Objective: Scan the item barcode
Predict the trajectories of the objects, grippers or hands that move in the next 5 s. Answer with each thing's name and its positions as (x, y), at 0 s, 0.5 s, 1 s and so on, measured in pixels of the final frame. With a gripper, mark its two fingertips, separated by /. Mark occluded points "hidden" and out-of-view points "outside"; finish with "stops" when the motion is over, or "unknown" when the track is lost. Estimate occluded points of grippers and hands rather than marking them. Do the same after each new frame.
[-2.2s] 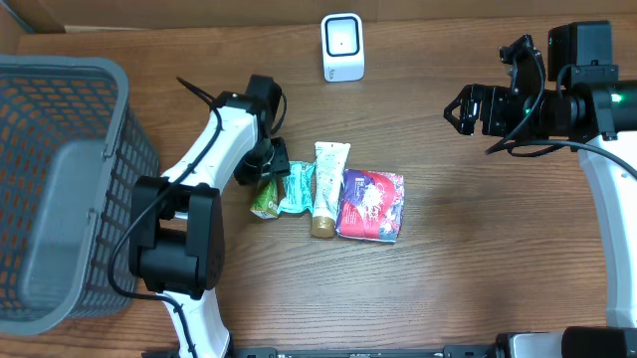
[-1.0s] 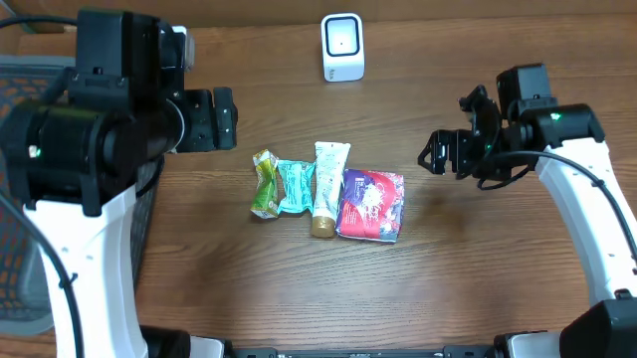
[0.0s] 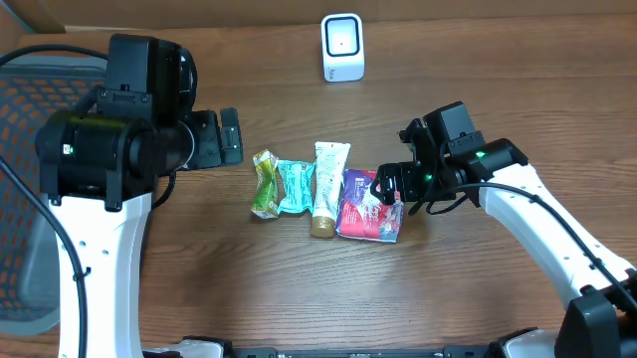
purple and pink packet: (370, 205) (370, 205) (370, 205) (370, 205) (370, 205) (370, 210) (345, 184) (369, 179) (376, 189) (383, 200) (388, 204)
robot's right gripper: (372, 192)/(413, 188) (375, 192)/(417, 189) (359, 206)/(401, 191) (339, 235)/(371, 200) (352, 242)/(369, 217) (363, 228)/(364, 227) (347, 184)/(348, 183) (374, 175)/(374, 175) (374, 205)/(374, 205) (378, 201)/(385, 206) (433, 161)/(457, 172)

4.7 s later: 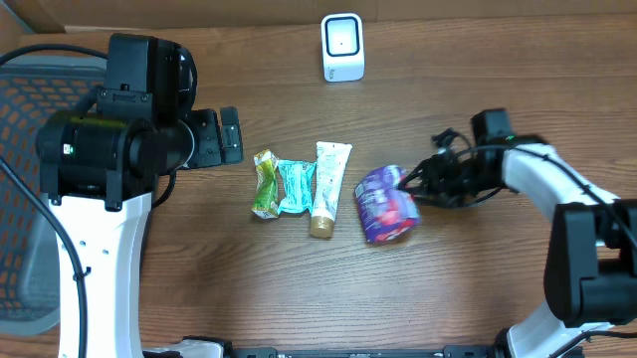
purple and pink packet: (386, 204) (389, 204) (391, 204) (392, 204) (393, 185) (394, 166) (394, 141) (393, 93) (390, 38) (378, 4) (371, 7)
robot's right gripper: (400, 188)/(409, 195) (439, 155)/(471, 166) (424, 173)/(452, 172) (400, 200)/(423, 193) (402, 204)/(415, 201) (406, 199)/(407, 199) (405, 133)/(406, 133) (394, 97)/(396, 97) (411, 35)/(413, 35) outside (373, 17)/(373, 16)

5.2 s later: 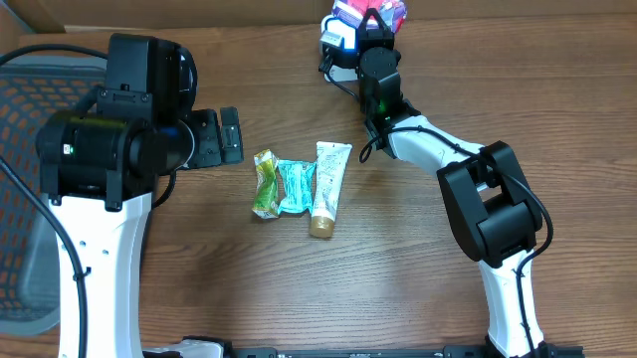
purple and pink packet: (370, 11) (365, 13) (360, 16) (355, 18) (335, 66) (405, 119) (496, 146) (538, 164) (543, 166) stops
robot's right gripper: (373, 15)/(373, 14) (365, 21)/(365, 20) (365, 20)/(365, 20) (358, 16)/(358, 15) (352, 57)/(353, 56) (443, 107)/(444, 107) (530, 167)/(530, 168) (540, 150)/(551, 196) (481, 103)/(513, 138) (356, 155)/(393, 168) (326, 185)/(362, 194)

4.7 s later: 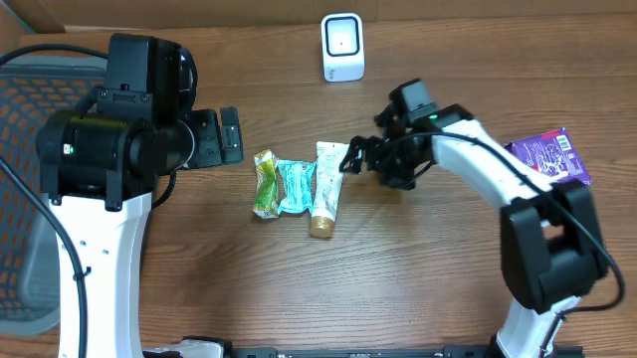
white tube with gold cap: (328, 188) (328, 188) (333, 190) (335, 191) (344, 186) (359, 173) (370, 162) (371, 163) (373, 161) stops
robot's right gripper: (338, 173)/(375, 184) (322, 188)/(357, 197) (333, 188)/(363, 194) (302, 207)/(337, 203) (311, 233)/(342, 229) (370, 174)/(405, 174) (380, 127)/(417, 132) (377, 143)/(408, 160) (341, 167)/(372, 182) (354, 196)/(384, 203) (374, 141)/(402, 150)

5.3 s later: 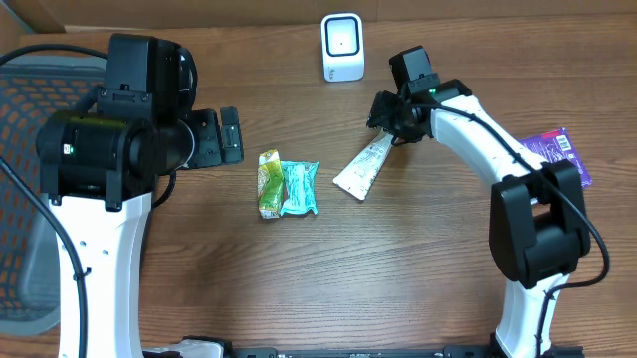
white tube with gold cap: (371, 157) (383, 153) (383, 153) (382, 153) (383, 153) (380, 159) (359, 122) (358, 82) (369, 49) (396, 8) hidden
robot's right gripper: (369, 118)/(392, 127) (355, 121)/(379, 122) (360, 138)/(394, 130) (367, 166)/(393, 156) (375, 167)/(395, 159) (381, 167)/(382, 166) (356, 133)/(357, 133) (358, 105)/(359, 105) (365, 67)/(367, 66) outside (381, 7)/(382, 6)

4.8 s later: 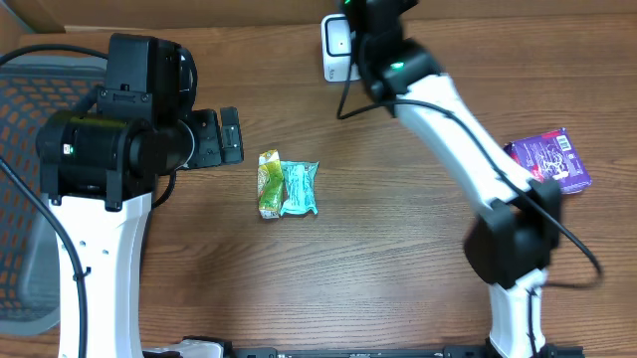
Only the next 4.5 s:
white tube with gold cap: hidden (372, 19) (368, 24) (367, 36) (360, 40) (361, 39) (348, 53) (331, 70) (418, 101) (476, 149)
robot's right gripper: outside (383, 25)/(384, 24) (383, 32)/(383, 32) (383, 45)/(383, 44) (372, 51)/(372, 50) (378, 47)/(379, 46) (369, 49)/(369, 48) (343, 84)/(344, 82) (432, 119)/(434, 119) (480, 165)/(481, 165)

